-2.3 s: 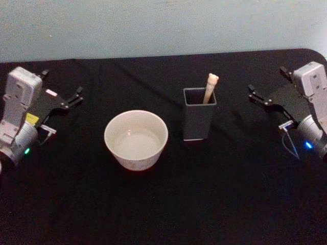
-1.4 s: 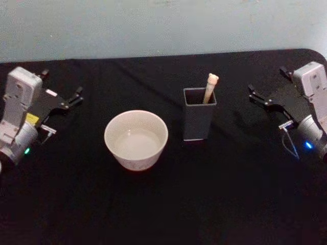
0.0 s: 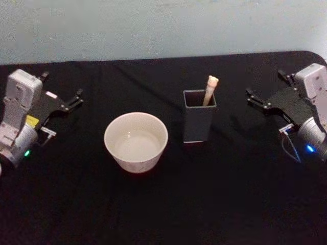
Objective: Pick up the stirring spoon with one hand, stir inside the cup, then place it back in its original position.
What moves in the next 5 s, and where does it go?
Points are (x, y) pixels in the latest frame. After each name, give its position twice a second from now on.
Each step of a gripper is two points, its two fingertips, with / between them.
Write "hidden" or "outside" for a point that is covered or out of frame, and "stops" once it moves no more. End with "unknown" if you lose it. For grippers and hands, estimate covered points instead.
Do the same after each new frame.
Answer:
metal spoon with cream bear handle: (205, 102) (205, 102) (205, 102) (205, 102) (205, 102) (205, 102) (206, 101) (207, 100) (202, 93) (204, 69) (184, 52)
robot's right gripper: (250, 87)/(280, 70) (233, 92)/(260, 73) (209, 97)/(234, 81) (197, 89)/(223, 74) (194, 86)/(219, 72) (196, 84)/(217, 73) (203, 81)/(212, 76) (205, 80)/(211, 77) (201, 71)/(206, 67) (206, 40)/(211, 36) (186, 21)/(192, 16)

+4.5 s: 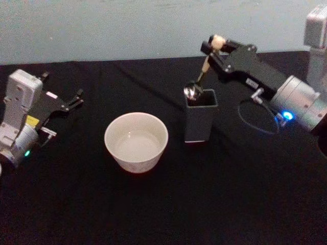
metal spoon with cream bear handle: (204, 69) (184, 52) (163, 82) (144, 109) (141, 115) (143, 115) (138, 121) (133, 128) (134, 118) (149, 118) (145, 130)
robot's right gripper: (206, 40)/(211, 36) (186, 21)/(192, 16) (149, 58)/(154, 52) (139, 90)/(143, 84) (133, 98)/(137, 92) (140, 95)/(144, 90) (145, 105)/(149, 99) (127, 114)/(131, 108) (127, 100)/(132, 94) (144, 99)/(148, 93) (139, 111)/(143, 105)

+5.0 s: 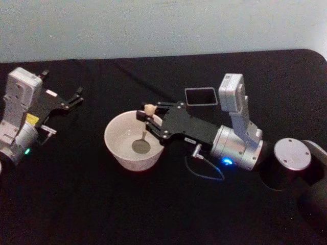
metal spoon with cream bear handle: (145, 130) (137, 123) (140, 118) (147, 124) (142, 129) (141, 121) (142, 114) (144, 97) (167, 65) (201, 54) (206, 67)
robot's right gripper: (139, 111)/(143, 105) (125, 108)/(129, 102) (133, 96)/(137, 90) (144, 103)/(148, 97) (129, 113)/(133, 107) (124, 100)/(128, 94) (136, 96)/(140, 90) (139, 79)/(143, 73) (167, 42)/(172, 36) (204, 30)/(209, 24) (218, 41)/(223, 35)

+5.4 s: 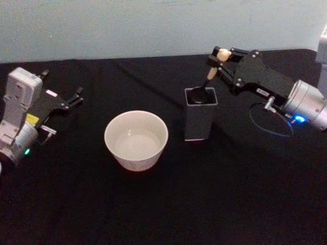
metal spoon with cream bear handle: (211, 77) (204, 93) (201, 104) (201, 104) (202, 103) (203, 102) (205, 102) stops
robot's right gripper: (212, 55)/(216, 49) (202, 73)/(206, 67) (197, 85)/(200, 79) (196, 85)/(200, 80) (196, 85)/(200, 80) (194, 87)/(201, 78) (190, 93)/(204, 72) (188, 90)/(205, 65) (200, 52)/(224, 30) (218, 50)/(247, 39) (219, 69)/(247, 62)

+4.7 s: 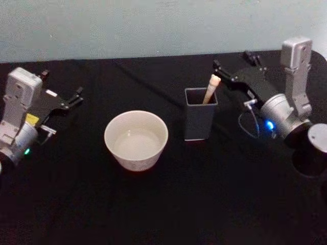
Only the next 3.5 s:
robot's right gripper: (217, 61)/(246, 51) (219, 73)/(247, 65) stops

